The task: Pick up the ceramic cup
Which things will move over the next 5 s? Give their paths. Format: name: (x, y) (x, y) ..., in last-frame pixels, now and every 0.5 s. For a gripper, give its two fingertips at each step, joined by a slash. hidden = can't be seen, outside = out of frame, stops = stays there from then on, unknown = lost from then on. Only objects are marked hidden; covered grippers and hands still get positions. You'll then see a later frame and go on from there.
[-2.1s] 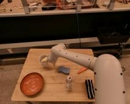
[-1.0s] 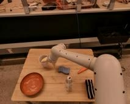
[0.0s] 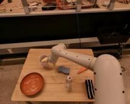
white ceramic cup: (44, 61) (44, 61) (45, 61) (45, 61) (45, 61) (45, 60) (44, 58) (44, 55) (43, 52) (44, 50) (44, 48)
robot's right gripper: (53, 68)/(42, 64) (53, 68)/(42, 64) (53, 68)/(42, 64) (52, 68)/(43, 65) (49, 67)/(46, 66) (48, 64)/(47, 64) (48, 63)/(47, 63) (48, 61)/(47, 61) (48, 58)/(47, 58) (49, 57)/(46, 56) (51, 55)/(45, 54)

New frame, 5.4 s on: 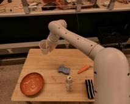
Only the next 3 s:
white ceramic cup: (44, 47) (44, 46) (43, 46) (42, 46) (40, 46) (38, 47) (37, 48)
robot's right gripper: (50, 53)/(47, 52) (52, 51)/(45, 50) (49, 51)/(47, 50) (48, 51)/(46, 51) (46, 51)/(45, 51) (44, 52)/(43, 52) (42, 53)/(41, 53)

